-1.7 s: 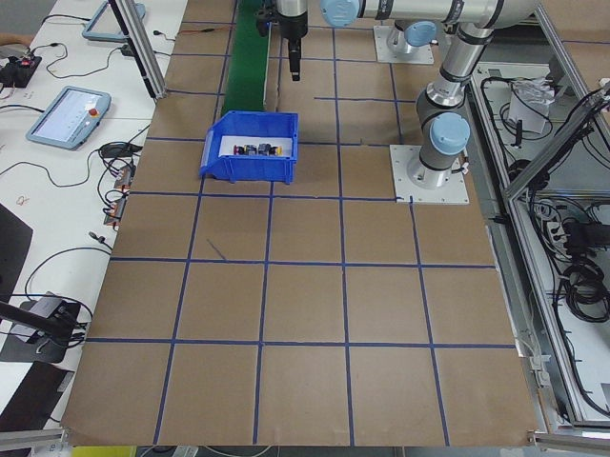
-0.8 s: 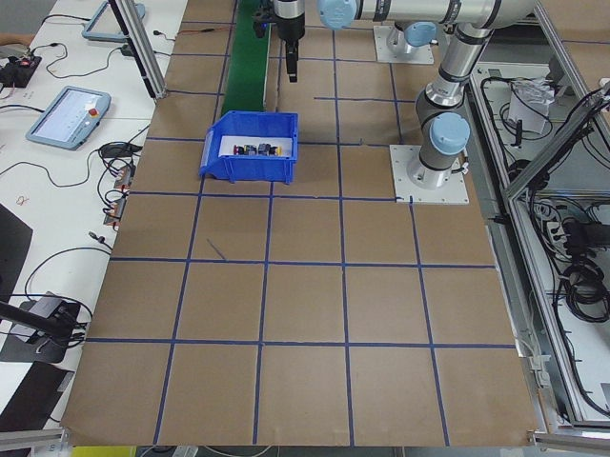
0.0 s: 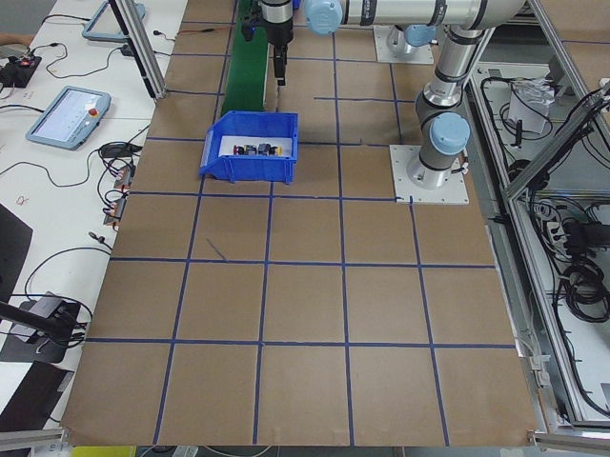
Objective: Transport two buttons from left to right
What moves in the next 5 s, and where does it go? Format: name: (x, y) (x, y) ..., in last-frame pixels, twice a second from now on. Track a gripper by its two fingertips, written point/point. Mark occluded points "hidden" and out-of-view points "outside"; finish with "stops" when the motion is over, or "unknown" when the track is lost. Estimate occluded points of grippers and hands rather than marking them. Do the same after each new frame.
yellow push button: (270, 149) (270, 149) (270, 149) (270, 149) (270, 149) (269, 149) (268, 145) (261, 131) (251, 109) (248, 101) (248, 100)
robot's left gripper: (282, 86)/(284, 67) (262, 114)/(265, 94) (249, 143)/(253, 123) (259, 153)/(262, 133) (262, 157)/(265, 138) (262, 161)/(264, 143) (260, 155)/(261, 147) (254, 134)/(255, 125) (240, 109)/(241, 101) stops

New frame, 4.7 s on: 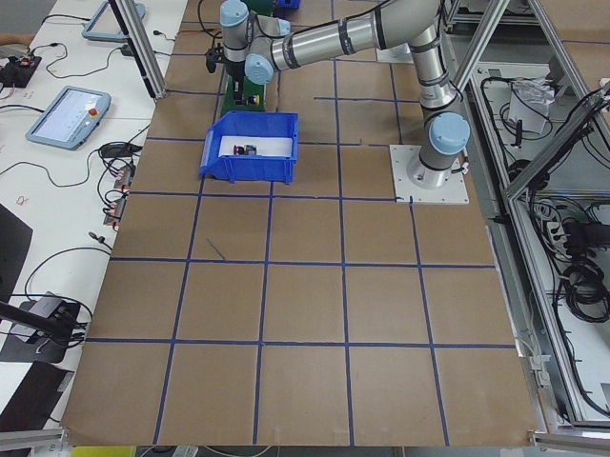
robot's left gripper: (239, 104)/(240, 96) (238, 105)/(239, 97) (239, 104)/(240, 96) (239, 104)/(241, 86) (249, 90)/(253, 73) (268, 92)/(270, 74) (272, 95)/(273, 76) (248, 120)/(253, 101) (238, 149)/(243, 131) (243, 158)/(247, 140) (245, 160)/(248, 144)

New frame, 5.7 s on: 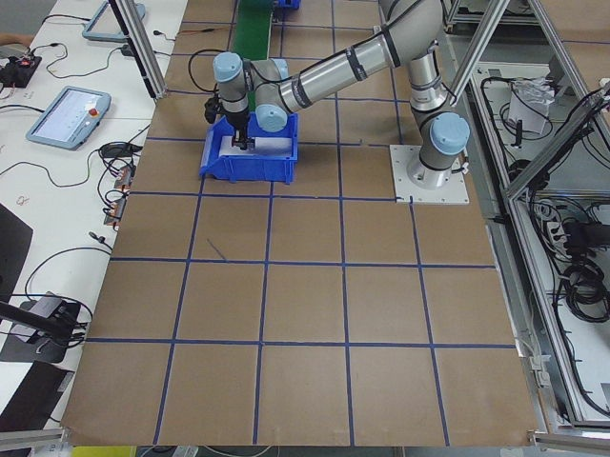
yellow push button: hidden (250, 75) (250, 74) (250, 73) hidden hidden hidden hidden hidden (252, 60) (252, 57)
red push button: (244, 143) (247, 120) (252, 101) (252, 95) (245, 100) (239, 104) (238, 106) (238, 105) (238, 103) (238, 101) (239, 98)
robot's left gripper: (244, 149)/(245, 143) (247, 131)/(248, 124) (255, 105)/(256, 98) (256, 99)/(256, 92) (248, 107)/(248, 100) (241, 112)/(241, 106) (238, 112)/(238, 105) (239, 112)/(238, 105) (240, 107)/(241, 92) (255, 94)/(257, 77) (281, 85)/(283, 66)

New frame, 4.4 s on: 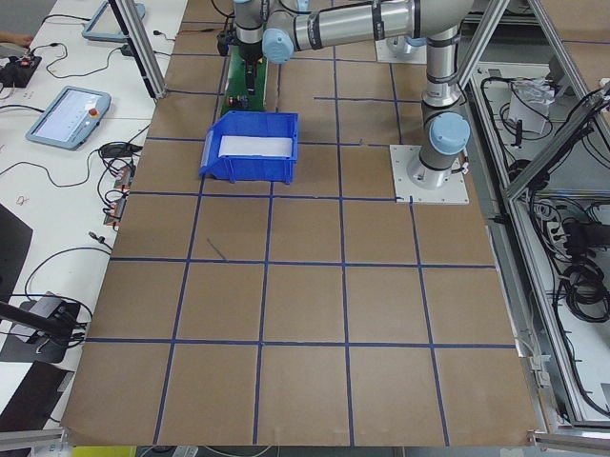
yellow push button: (252, 60) (252, 58) (252, 55) (253, 53) (253, 50) (253, 48) (254, 46) (254, 44) (254, 43) stops
red push button: (238, 101) (239, 98) (239, 96) (239, 93) (240, 91) (240, 89) (240, 86) (240, 84) (240, 82) stops
robot's left gripper: (253, 95)/(255, 78) (278, 86)/(280, 68) (289, 79)/(291, 60) (291, 78)/(293, 60) (290, 77)/(292, 59) (293, 76)/(294, 57) stops
robot's right gripper: (288, 6)/outside (288, 11)/outside (288, 13)/(290, 3) (287, 14)/(290, 3) (288, 14)/(290, 3) (288, 14)/(290, 3) (288, 14)/(290, 3) (288, 14)/(290, 3) (288, 14)/(290, 3) (288, 13)/(290, 2) (273, 7)/outside

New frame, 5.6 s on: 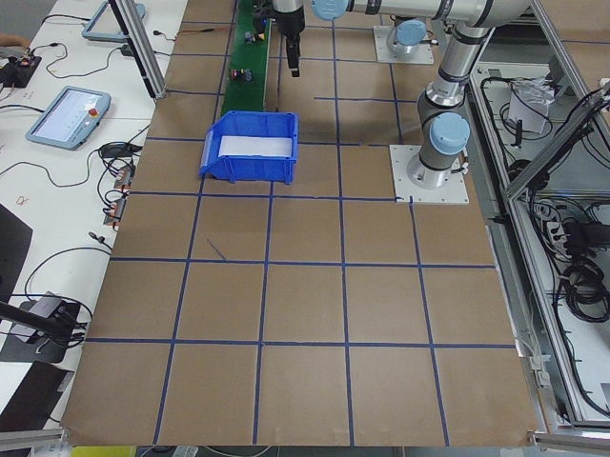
red push button: (241, 74) (242, 72) (242, 69) (242, 67) (242, 65) (243, 63) (243, 61) (243, 59) (244, 56) (244, 54) (244, 51)
robot's right gripper: (257, 15)/(261, 5) (246, 25)/(252, 15) (248, 32)/(254, 23) (253, 36)/(256, 27) (256, 26)/(257, 21) outside outside outside outside outside outside

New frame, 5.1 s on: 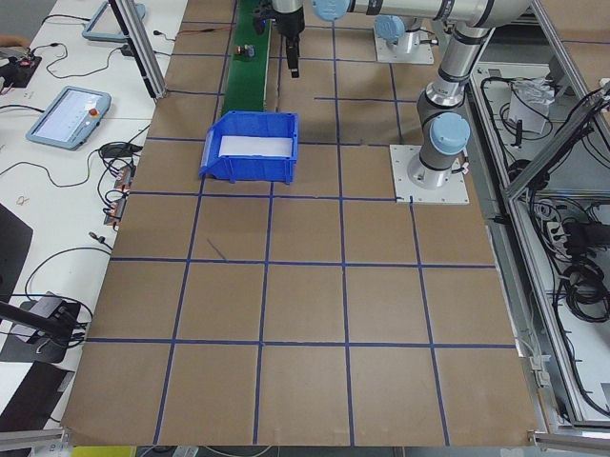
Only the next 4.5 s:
red push button: (244, 50) (245, 48) (245, 46) (245, 44) (245, 42) (245, 40) (246, 38) hidden hidden hidden
robot's right gripper: outside outside outside (261, 12)/outside (254, 35)/(258, 23) (248, 43)/(252, 31) (247, 43)/(250, 36) (254, 12)/(255, 7) outside outside

